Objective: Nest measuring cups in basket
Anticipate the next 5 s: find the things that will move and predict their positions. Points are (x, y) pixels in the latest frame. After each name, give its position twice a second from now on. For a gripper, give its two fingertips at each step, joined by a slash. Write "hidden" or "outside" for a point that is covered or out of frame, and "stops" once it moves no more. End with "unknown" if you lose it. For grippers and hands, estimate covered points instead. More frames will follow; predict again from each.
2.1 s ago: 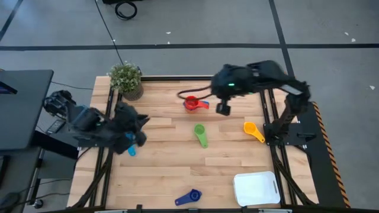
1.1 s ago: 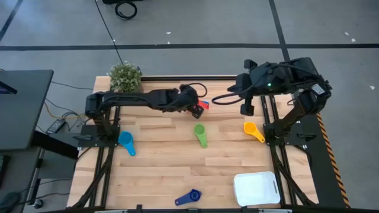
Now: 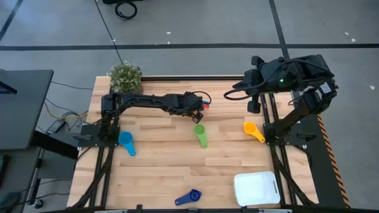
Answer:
robot's left gripper: (191, 108)/(191, 108) (192, 104)/(192, 104) (165, 116)/(165, 117) (146, 136)/(146, 137) (136, 145)/(138, 146) (125, 144)/(129, 146) (129, 144)/(133, 145) (120, 143)/(123, 146) (112, 147)/(113, 151) (119, 159)/(119, 159) (120, 160)/(120, 160)
robot's right gripper: (233, 87)/(233, 87) (233, 87)/(233, 87) (233, 94)/(233, 94) (233, 97)/(233, 97) (233, 98)/(233, 98) (232, 98)/(232, 98) (232, 97)/(232, 97) (232, 97)/(232, 97) (232, 97)/(232, 97) (224, 99)/(224, 99) (222, 100)/(222, 100)

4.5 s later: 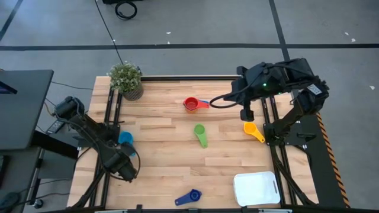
robot's left gripper: (119, 159)/(119, 159) (120, 160)/(120, 160) (127, 151)/(127, 151) (135, 144)/(135, 144) (133, 152)/(134, 152) (126, 154)/(130, 156) (122, 147)/(126, 149) (125, 142)/(129, 145) (127, 139)/(131, 141) (130, 138)/(132, 140) (132, 139)/(132, 139)

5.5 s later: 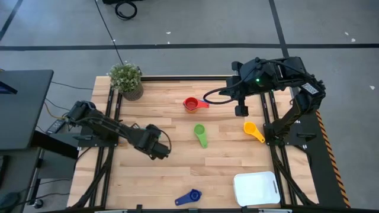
robot's left gripper: (145, 140)/(145, 140) (164, 119)/(164, 119) (190, 101)/(190, 101) (195, 105)/(196, 105) (195, 106)/(195, 106) (195, 105)/(196, 107) (195, 106)/(196, 109) (191, 115)/(191, 115) (182, 135)/(182, 135) (171, 134)/(171, 135) (166, 136)/(166, 136)
robot's right gripper: (220, 94)/(220, 94) (233, 84)/(233, 84) (240, 77)/(240, 77) (241, 76)/(241, 76) (242, 76)/(242, 76) (242, 76)/(242, 76) (242, 76)/(242, 76) (244, 81)/(244, 81) (243, 85)/(243, 85) (250, 91)/(250, 91) (251, 105)/(252, 103)

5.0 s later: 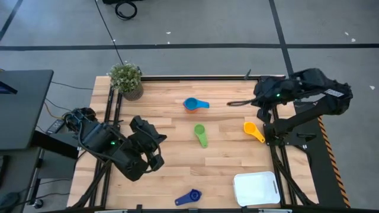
yellow measuring cup: (253, 131) (253, 131) (253, 131) (253, 131) (253, 131) (251, 128) (243, 122) (226, 111) (206, 102) (196, 101) (194, 102)
robot's right gripper: (251, 105)/(252, 103) (253, 117)/(256, 112) (245, 130)/(248, 127) (245, 132)/(249, 129) (242, 132)/(246, 129) (244, 128)/(245, 128) (237, 126)/(238, 125) (220, 116)/(220, 116) (199, 108)/(199, 108) (190, 106)/(190, 106) (192, 108)/(192, 106)

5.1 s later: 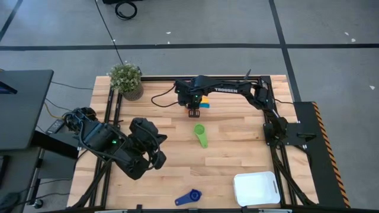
robot's left gripper: (166, 137)/(166, 137) (166, 138)/(166, 138) (165, 142)/(166, 142) (166, 143)/(166, 143) (168, 150)/(170, 154) (179, 146)/(182, 149) (190, 131)/(195, 133) (194, 133)/(195, 138) (201, 136)/(200, 140) (198, 133)/(196, 137) (198, 131)/(197, 135)
robot's right gripper: (191, 108)/(191, 105) (190, 108)/(189, 103) (188, 104)/(187, 100) (206, 107)/(206, 107) (230, 118)/(230, 118) (238, 122)/(237, 122) (245, 118)/(245, 118) (257, 112)/(256, 112) (260, 110)/(260, 110) stops

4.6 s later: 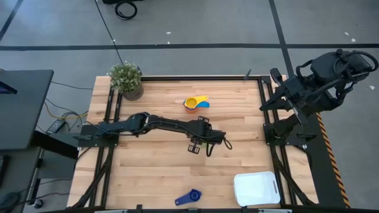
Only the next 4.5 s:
robot's left gripper: (198, 133)/(197, 136) (198, 131)/(196, 135) (198, 132)/(197, 136) (199, 133)/(197, 137) (198, 133)/(197, 136) (198, 133)/(197, 137) (198, 133)/(198, 134) (194, 132)/(195, 133) (191, 112)/(191, 112) (192, 105)/(192, 106)
robot's right gripper: (261, 110)/(260, 110) (260, 110)/(260, 110) (261, 111)/(260, 110) (261, 111)/(260, 110) (261, 111)/(261, 111) (261, 111)/(261, 111) (262, 111)/(261, 110) (262, 111)/(262, 110) (260, 107)/(260, 106) (257, 102)/(257, 101)

